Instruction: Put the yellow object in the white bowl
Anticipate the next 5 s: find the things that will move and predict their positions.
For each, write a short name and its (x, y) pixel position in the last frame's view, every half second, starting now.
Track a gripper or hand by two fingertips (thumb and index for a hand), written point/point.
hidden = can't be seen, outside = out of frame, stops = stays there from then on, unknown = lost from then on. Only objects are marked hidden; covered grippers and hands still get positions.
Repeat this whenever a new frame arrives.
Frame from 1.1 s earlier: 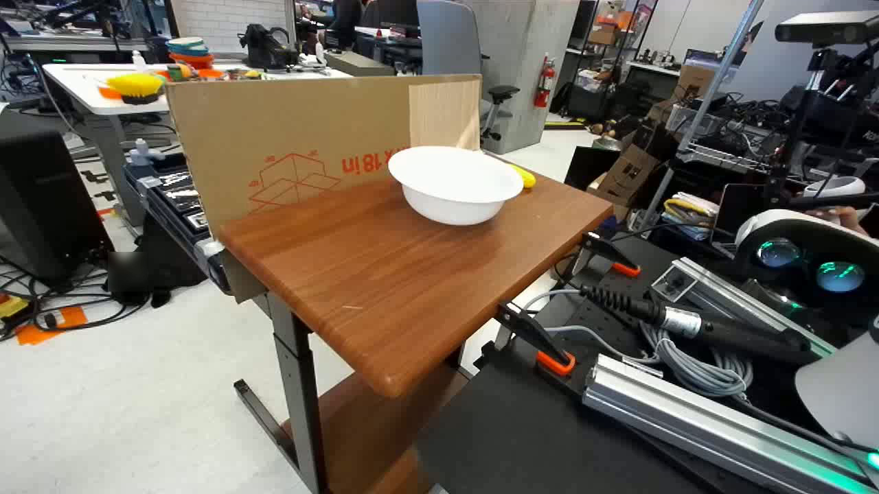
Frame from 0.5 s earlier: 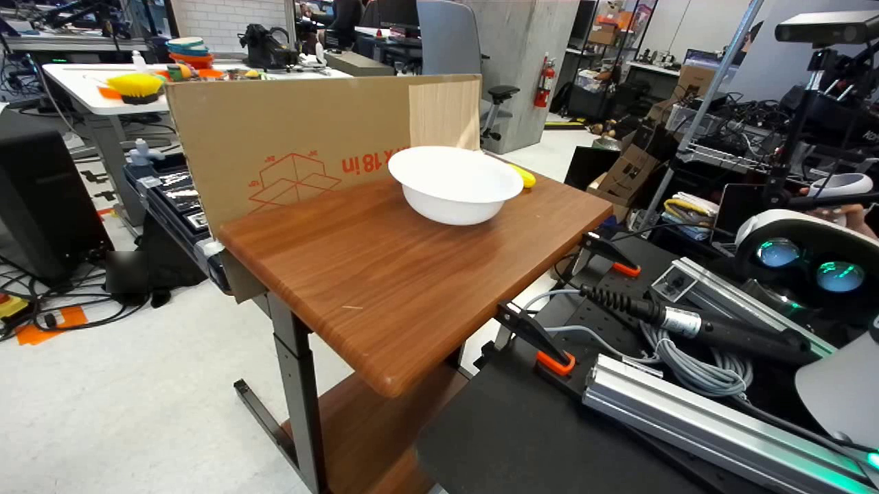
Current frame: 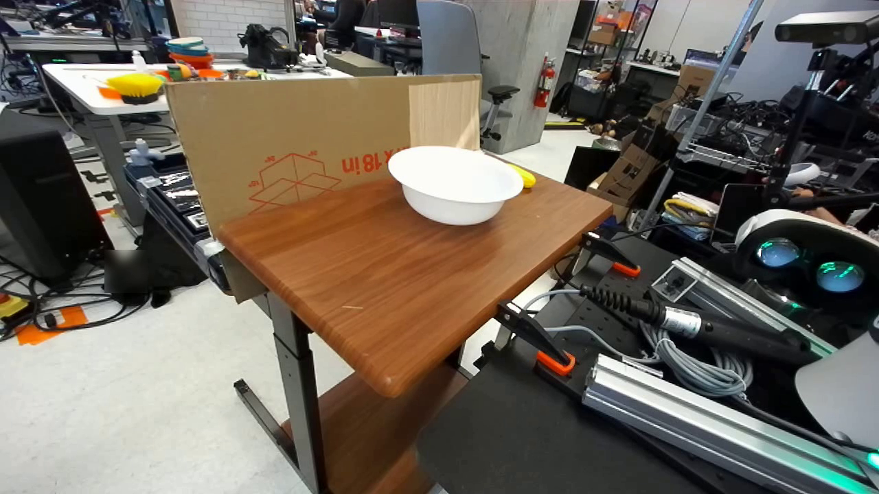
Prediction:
human hand: (801, 184)/(787, 195) (766, 202)/(752, 213) (731, 221)/(718, 232) (725, 218)/(712, 228) (732, 216)/(721, 225) (717, 236)/(708, 247) (709, 251)/(702, 262) (710, 257)/(705, 268) outside outside outside
gripper: outside outside (600, 7)/outside (561, 44)/(512, 35) (558, 47)/(510, 38) (551, 87)/(504, 82) (537, 139)/(495, 142) (516, 140)/(477, 149) (526, 149)/(487, 158) (514, 156)/(475, 163) (519, 158)/(479, 164)

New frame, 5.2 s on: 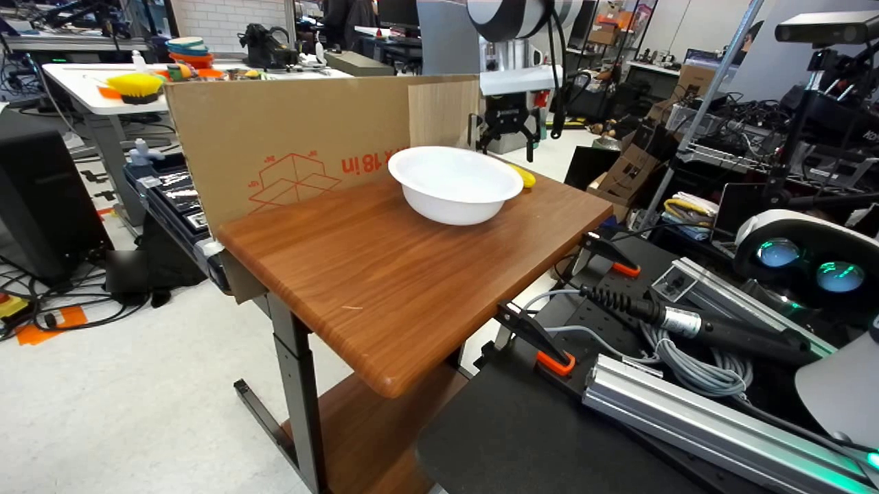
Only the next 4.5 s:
yellow toy: (519, 176) (518, 175) (516, 173) (505, 146) (474, 102) (453, 106) (454, 139) (446, 160) hidden hidden
human hand: outside outside outside (810, 181)/(795, 189) outside (720, 242)/(709, 259) (721, 247)/(712, 263) outside outside outside
gripper: (528, 160)/(487, 166) (541, 167)/(502, 172) (528, 172)/(511, 174) (512, 149)/(499, 149) (481, 84)/(466, 80) (456, 101)/(440, 97) (471, 152)/(456, 151) (450, 156)/(435, 156) (435, 163)/(418, 164) (452, 159)/(408, 163)

